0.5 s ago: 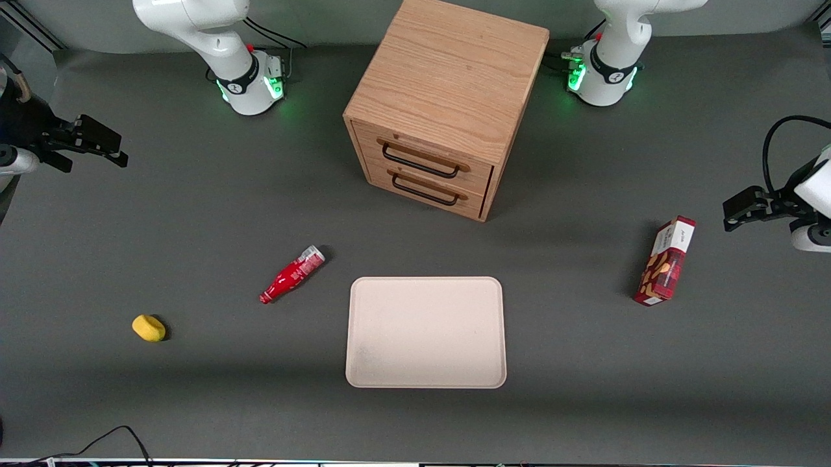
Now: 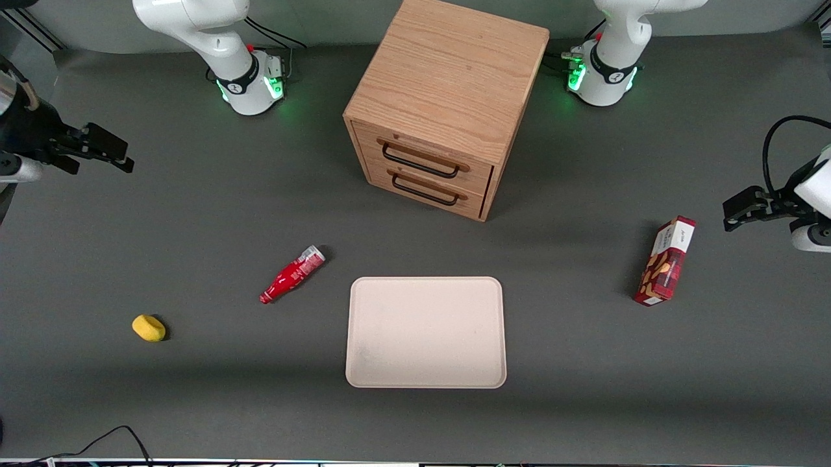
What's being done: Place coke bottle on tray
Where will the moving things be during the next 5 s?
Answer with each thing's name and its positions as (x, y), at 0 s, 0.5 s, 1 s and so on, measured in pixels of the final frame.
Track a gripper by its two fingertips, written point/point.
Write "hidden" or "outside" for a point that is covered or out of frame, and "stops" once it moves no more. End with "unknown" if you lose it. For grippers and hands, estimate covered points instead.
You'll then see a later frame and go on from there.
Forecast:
red coke bottle: (293, 274) (293, 274) (293, 274) (293, 274) (293, 274) (293, 275) (297, 289) (303, 310) (349, 334) (366, 320) (365, 317)
gripper: (83, 171)/(132, 170) (182, 209)/(220, 229) (251, 247)/(275, 275) (289, 252)/(307, 280) (293, 256)/(311, 282) (296, 264)/(308, 280) (292, 275)/(304, 289) (301, 298)/(321, 309) (339, 326)/(361, 325) (356, 312)/(376, 310) (354, 309)/(374, 308)

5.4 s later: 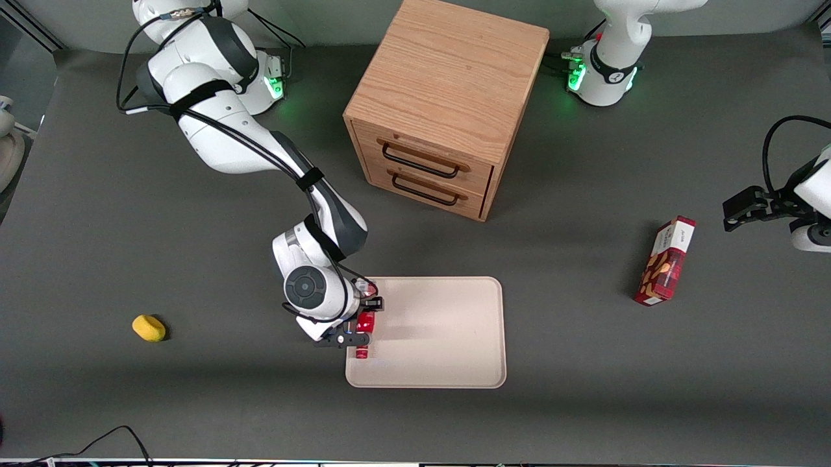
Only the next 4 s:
red coke bottle: (365, 318) (370, 318) (362, 318) (364, 318) (367, 319) (372, 319) (379, 319) (392, 320) (408, 320)
gripper: (351, 309)/(376, 308) (345, 309)/(379, 308) (339, 314)/(373, 310) (340, 313)/(375, 310) (344, 312)/(378, 310) (344, 314)/(379, 312) (300, 320)/(340, 322) (212, 282)/(256, 287) (118, 225)/(163, 224)

